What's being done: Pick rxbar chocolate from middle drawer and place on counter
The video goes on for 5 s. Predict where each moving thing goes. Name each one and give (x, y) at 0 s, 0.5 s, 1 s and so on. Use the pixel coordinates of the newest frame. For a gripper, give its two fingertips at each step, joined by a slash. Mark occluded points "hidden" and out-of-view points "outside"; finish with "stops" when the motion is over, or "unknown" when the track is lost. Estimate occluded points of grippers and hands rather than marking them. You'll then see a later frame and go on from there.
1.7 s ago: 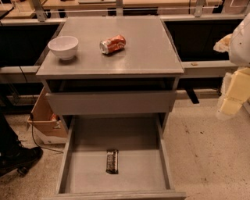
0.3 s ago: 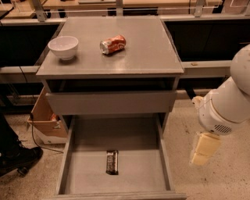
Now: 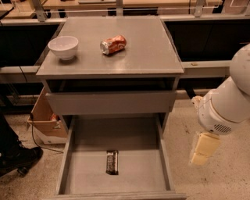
robot gripper with yellow fingers: (195, 164)/(193, 100) (174, 168)/(178, 107) (143, 168)/(154, 121) (122, 161)/(138, 122) (113, 162)/(131, 125) (109, 168)/(128, 131) (104, 172)/(121, 137) (99, 174)/(117, 140) (98, 176)/(117, 144) (98, 177)/(117, 147) (100, 175)/(116, 149)

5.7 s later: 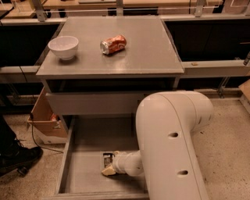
black rxbar chocolate bar: (109, 164) (111, 159) (113, 154) (113, 149) (110, 146) (114, 136) (119, 124) (121, 124) (129, 125) (139, 121) (149, 107)
robot gripper with yellow fingers: (103, 173)/(115, 153) (105, 167)/(116, 150) (108, 161)/(118, 147) (108, 155)/(118, 143) (105, 151)/(114, 139) (108, 141)/(117, 130) (114, 129)/(122, 119) (116, 129)/(124, 119) (124, 130)/(132, 120) (133, 126)/(142, 116) (143, 113)/(152, 101)

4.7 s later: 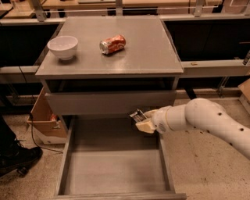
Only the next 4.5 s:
black rxbar chocolate bar: (142, 120) (152, 101) (154, 79) (148, 58) (146, 51) (145, 54) (146, 54) (146, 54) (145, 55) (146, 57)
robot gripper with yellow fingers: (136, 125)/(145, 114) (146, 107)/(156, 94) (148, 85)/(158, 71) (143, 66)/(153, 53) (140, 58)/(151, 46) (140, 61)/(150, 49) (141, 59)/(151, 49) (141, 59)/(151, 49) (138, 60)/(150, 50) (141, 65)/(166, 42)

